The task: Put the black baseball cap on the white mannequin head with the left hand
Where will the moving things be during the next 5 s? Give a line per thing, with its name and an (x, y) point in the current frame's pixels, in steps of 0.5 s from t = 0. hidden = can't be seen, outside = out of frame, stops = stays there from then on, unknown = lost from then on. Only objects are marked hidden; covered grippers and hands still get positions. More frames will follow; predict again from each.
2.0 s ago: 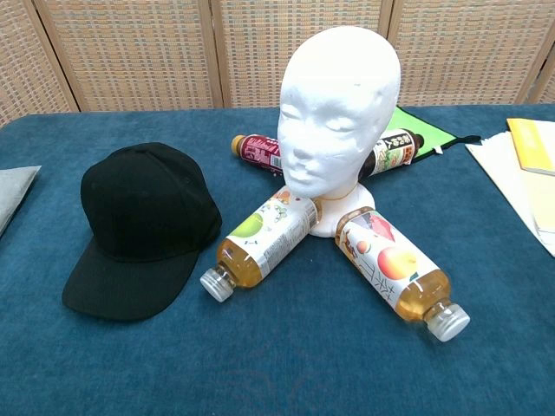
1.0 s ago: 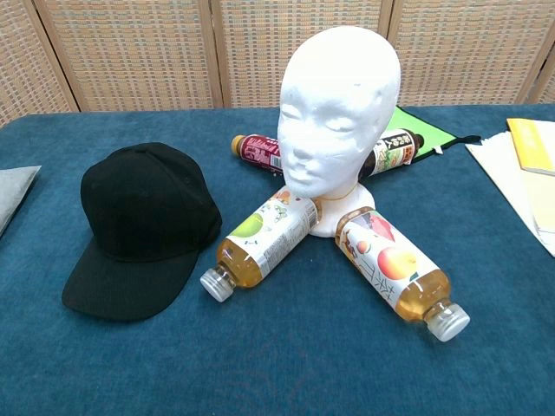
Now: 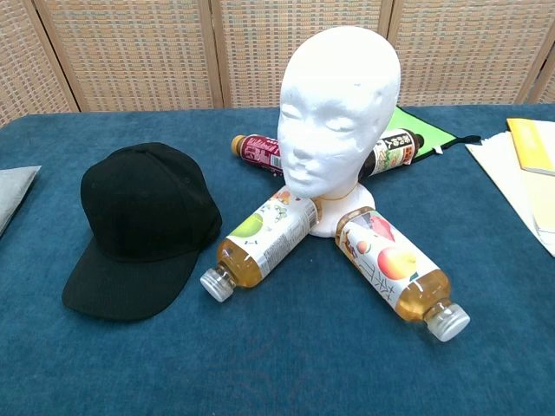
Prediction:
black baseball cap: (143, 230) (143, 230) (143, 230) (143, 230) (147, 228) (153, 214) (154, 202) (150, 195) (150, 189) (147, 168) (134, 120)
robot's left hand: outside (4, 269) (35, 306) (64, 310) (77, 307) (76, 279) (67, 254) (54, 237) (41, 220) (32, 181) outside

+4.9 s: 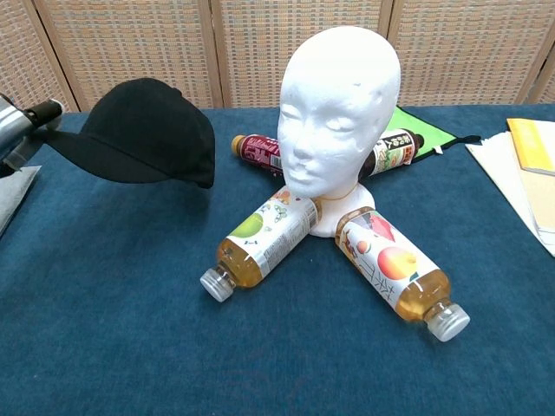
black baseball cap: (138, 134) (121, 62) (189, 7) (297, 2) (364, 3) (380, 8) (366, 13) (354, 19) (349, 30) (345, 44) (341, 55)
robot's left hand: (5, 131) outside outside outside outside outside outside outside outside outside (243, 10)

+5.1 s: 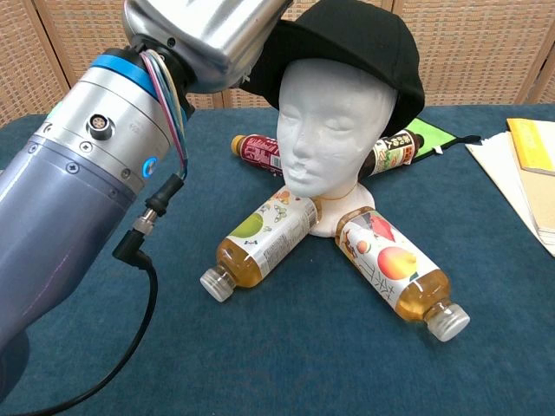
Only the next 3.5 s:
robot's left hand: (241, 14) (242, 2) outside (250, 2) (238, 15) (222, 42) (169, 59) (25, 105)

